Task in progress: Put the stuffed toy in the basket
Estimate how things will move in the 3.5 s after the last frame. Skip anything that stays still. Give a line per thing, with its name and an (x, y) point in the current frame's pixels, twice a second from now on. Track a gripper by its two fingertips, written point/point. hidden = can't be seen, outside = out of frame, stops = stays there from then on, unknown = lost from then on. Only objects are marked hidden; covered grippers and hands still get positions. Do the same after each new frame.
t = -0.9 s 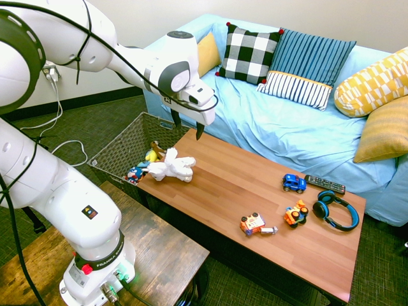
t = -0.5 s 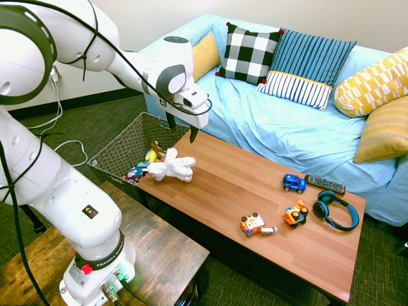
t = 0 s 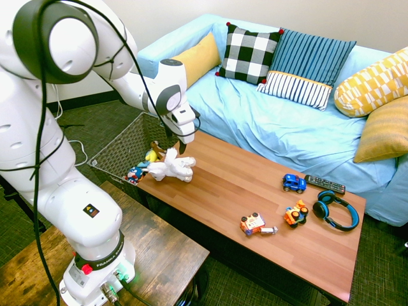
white stuffed toy: (171, 168) (171, 168) (170, 168) (170, 168) (166, 166) (160, 159) (153, 147) (147, 135)
robot gripper: (170, 140)/(181, 154) (180, 147)/(188, 161) (180, 159)/(187, 171) (180, 162)/(186, 171) (177, 160)/(180, 164) (169, 152)/(172, 154) (158, 139)/(161, 141) (148, 126)/(150, 128)

